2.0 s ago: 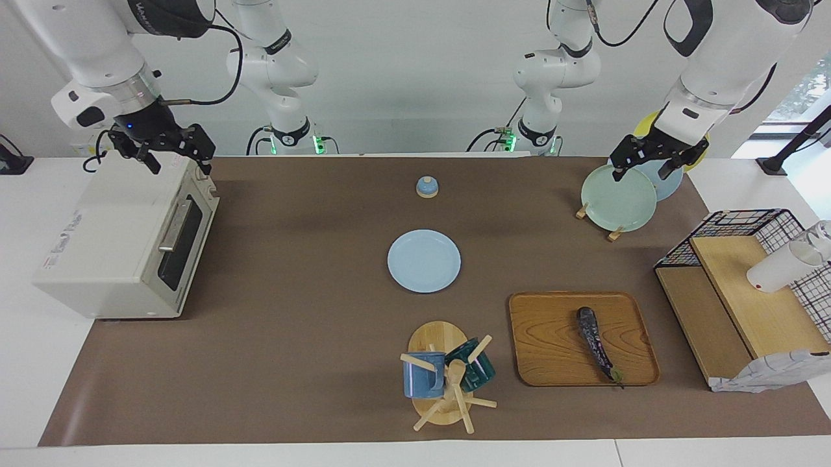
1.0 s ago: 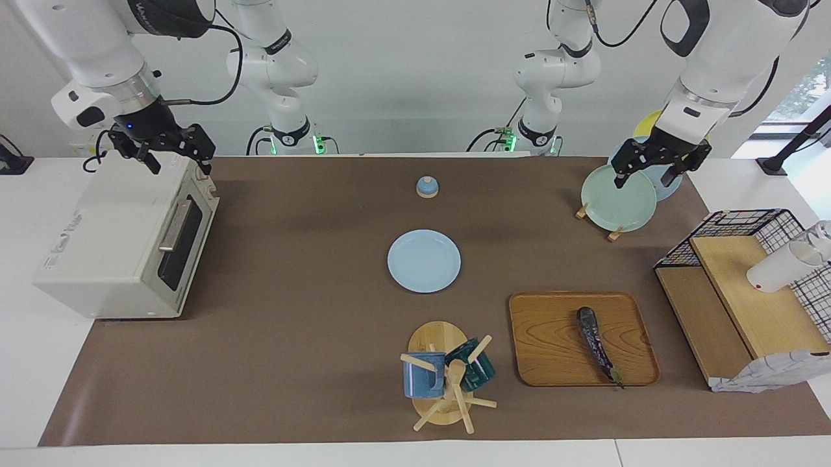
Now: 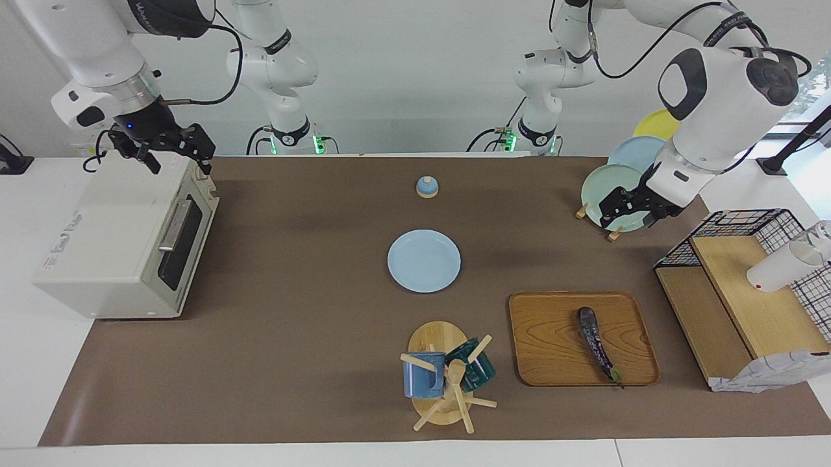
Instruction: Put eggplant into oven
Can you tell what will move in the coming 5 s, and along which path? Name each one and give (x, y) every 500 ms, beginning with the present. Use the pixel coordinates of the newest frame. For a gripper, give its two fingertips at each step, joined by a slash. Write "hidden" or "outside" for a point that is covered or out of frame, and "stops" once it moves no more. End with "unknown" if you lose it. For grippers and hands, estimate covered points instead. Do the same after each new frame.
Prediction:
purple eggplant: (595, 344) (595, 344) (595, 344) (595, 344) (595, 344) (595, 343) (597, 339) (591, 308) (549, 255) (487, 238) (449, 244)
oven door with glass window: (183, 243) (183, 243) (183, 243) (183, 243) (183, 243) (183, 243) (183, 243) (184, 243) (191, 244) (206, 250) (213, 254)
left gripper: (157, 173)/(209, 173) (157, 173)/(209, 173) (160, 174)/(212, 174) (182, 190)/(201, 191) (180, 203)/(190, 201) (178, 210)/(188, 207) (177, 221)/(186, 217) (181, 223)/(190, 219) (200, 233)/(209, 229) (232, 253)/(240, 247) (241, 260)/(249, 253)
right gripper: (602, 227)/(645, 227) (596, 260)/(638, 261) (570, 317)/(607, 320) (568, 328)/(602, 330) (570, 328)/(600, 330) (573, 327)/(597, 328) (577, 322)/(594, 322) (572, 289)/(590, 288) (533, 236)/(551, 234) (476, 220)/(491, 219) (438, 228)/(454, 227)

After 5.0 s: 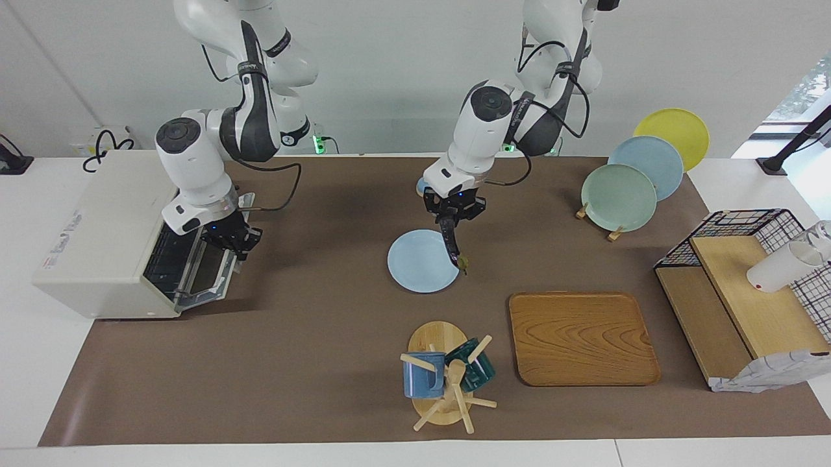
purple eggplant: (451, 243) (426, 261) stops
left gripper: (240, 259)/(248, 253) (247, 262)/(255, 257) (253, 264)/(261, 259) (263, 265)/(271, 260) (305, 268)/(313, 265) (395, 271)/(415, 269) (441, 272)/(459, 270) (459, 270)/(475, 269) (456, 265)/(471, 264) (453, 261)/(467, 261) (455, 259)/(466, 259)
right gripper: (440, 227)/(456, 226) (415, 244)/(432, 243) (410, 240)/(442, 243) (429, 239)/(471, 245) (499, 243)/(542, 248) (583, 240)/(627, 243) (600, 210)/(647, 212) (606, 193)/(654, 195) (603, 186)/(651, 188) stops

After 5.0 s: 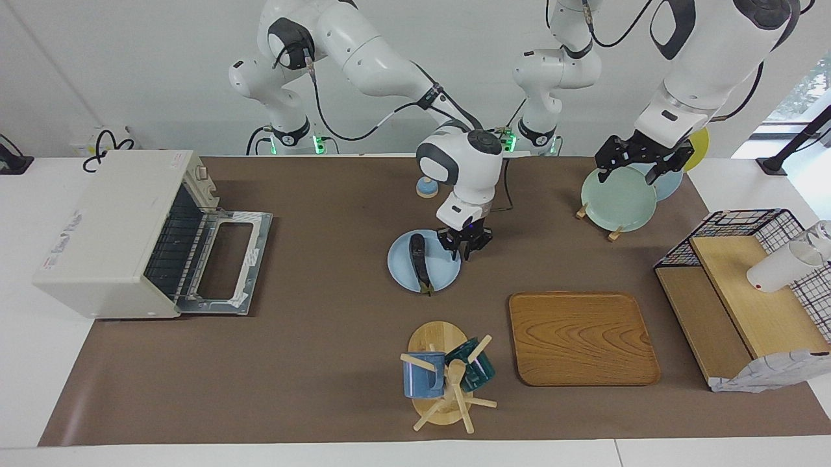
purple eggplant: (421, 262) (419, 258) (389, 261) (314, 258) (241, 248) (215, 240) (196, 240) (176, 242) (177, 243) stops
light blue plate: (423, 261) (424, 260) (394, 262) (319, 260) (245, 249) (219, 240) (199, 240) (181, 242) stops
left gripper: (454, 259)/(466, 259) (455, 257)/(459, 256) (427, 262)/(432, 259) (354, 264)/(359, 261) (281, 260)/(286, 256) (253, 253)/(258, 249) (235, 250)/(240, 246) (213, 249)/(219, 246) (210, 252)/(223, 252) (228, 255)/(243, 258) (280, 269)/(287, 266)

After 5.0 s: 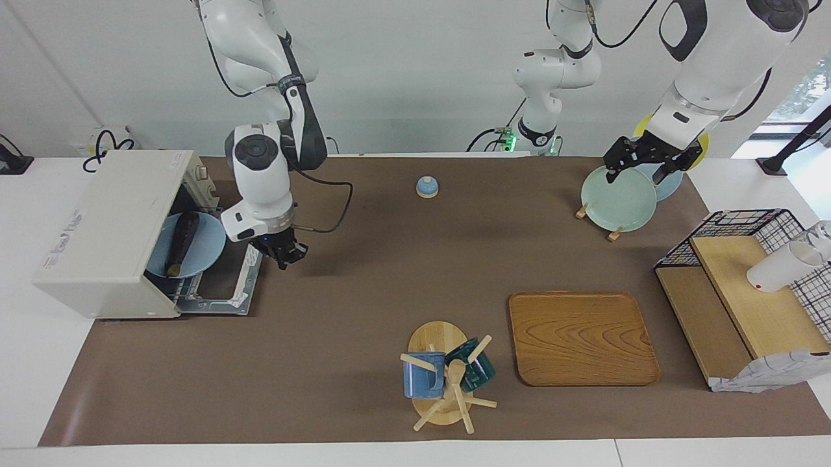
light blue plate: (186, 244) (186, 244) (185, 244) (183, 244) (171, 242) (157, 246) (152, 249) stops
oven door with glass window: (226, 262) (226, 262) (226, 262) (223, 260) (207, 252) (189, 244) stops
left gripper: (280, 269)/(287, 266) (276, 270)/(283, 267) (269, 267)/(275, 264) (256, 263)/(262, 259) (230, 250)/(236, 246) (190, 234)/(198, 232) (185, 230)/(194, 229) (182, 224)/(215, 226) (176, 213)/(222, 216) (150, 184)/(200, 187) (138, 168)/(188, 171)

